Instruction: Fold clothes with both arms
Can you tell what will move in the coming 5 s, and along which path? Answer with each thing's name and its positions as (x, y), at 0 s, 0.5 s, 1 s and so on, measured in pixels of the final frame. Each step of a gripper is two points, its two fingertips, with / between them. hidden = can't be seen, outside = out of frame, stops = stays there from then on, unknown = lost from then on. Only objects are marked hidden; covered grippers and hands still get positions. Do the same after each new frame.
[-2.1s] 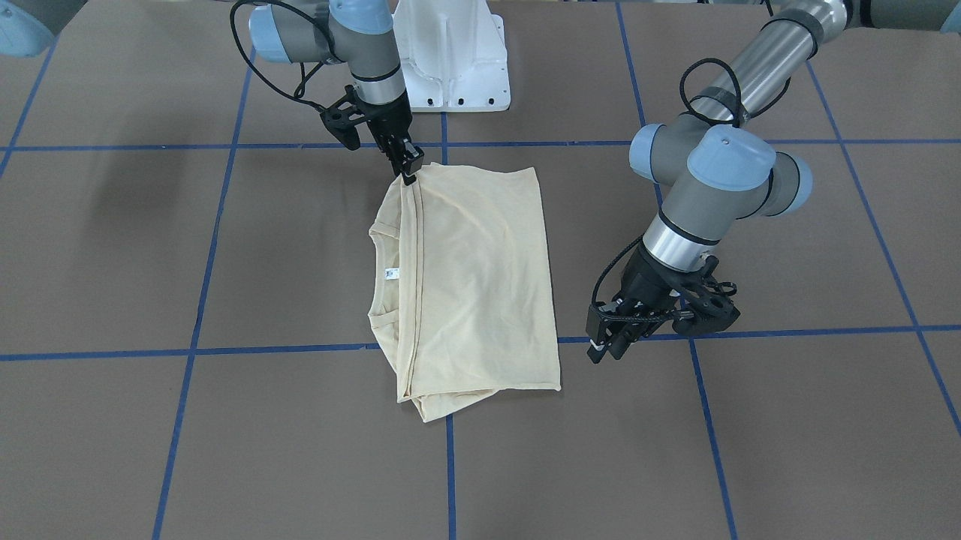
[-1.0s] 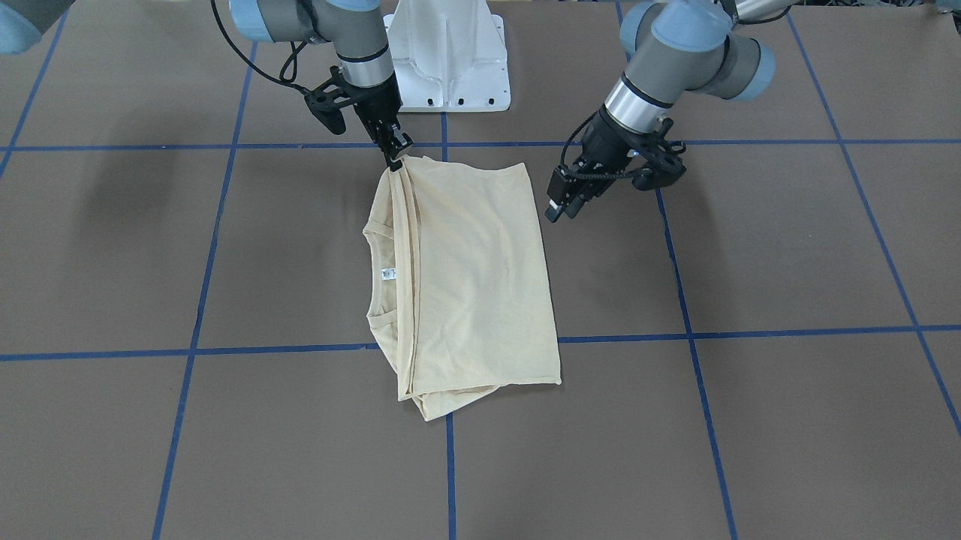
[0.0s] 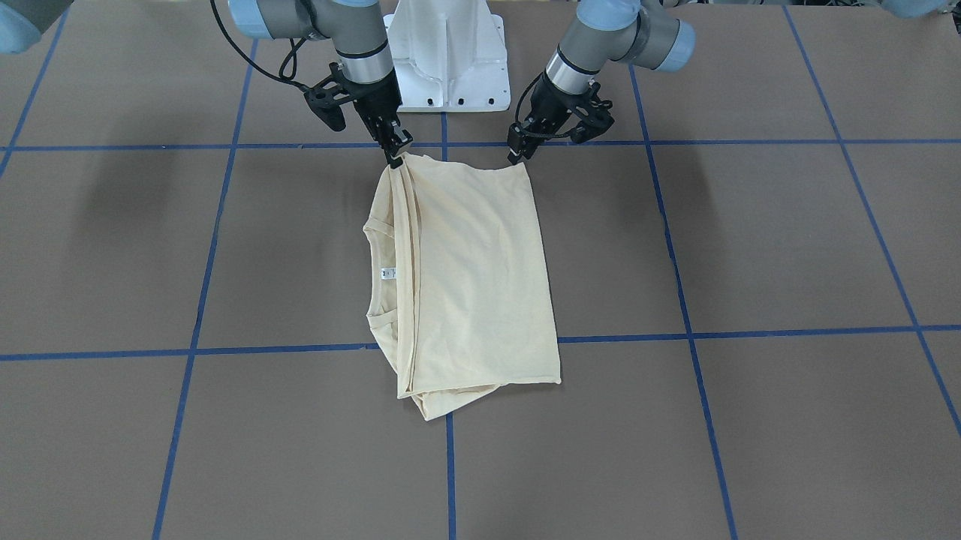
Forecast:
cream T-shirt: (463, 282) (463, 282) (463, 282) (461, 277) (454, 251) (453, 250) (457, 272) (461, 295) (464, 308) stops
robot's left gripper: (523, 160)/(510, 165) (524, 164)/(512, 169) (522, 169)/(515, 172) (515, 162)/(515, 162) (510, 121)/(510, 121) (523, 167)/(523, 167) (538, 269)/(538, 270) (546, 316)/(546, 316) (555, 339)/(554, 339) (561, 349)/(560, 349) (585, 360)/(571, 365)
robot's right gripper: (396, 166)/(395, 166) (395, 167)/(394, 166) (395, 167)/(394, 166) (394, 167)/(393, 166) (380, 128)/(379, 127) (370, 178)/(369, 176) (388, 283)/(387, 282) (389, 346)/(388, 344) (409, 373)/(400, 363) (407, 383)/(392, 366) (379, 423)/(343, 381)

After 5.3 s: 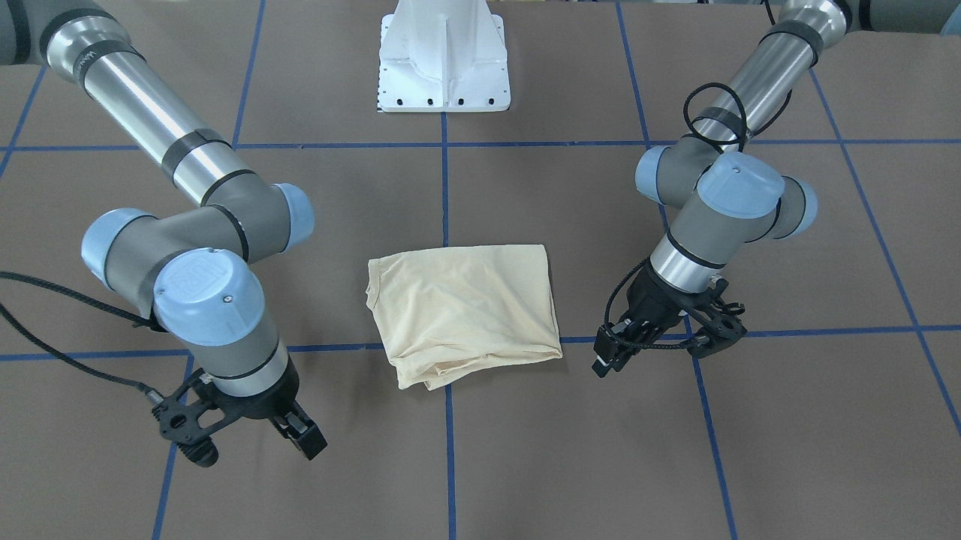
robot's left gripper: (611, 370)/(596, 375) (675, 338)/(657, 338) (775, 304)/(753, 300) (891, 264)/(837, 248) outside/(952, 210) outside outside stops
robot's right gripper: (312, 448)/(273, 406) (163, 446)/(114, 413) (51, 407)/outside outside outside outside outside outside outside outside outside

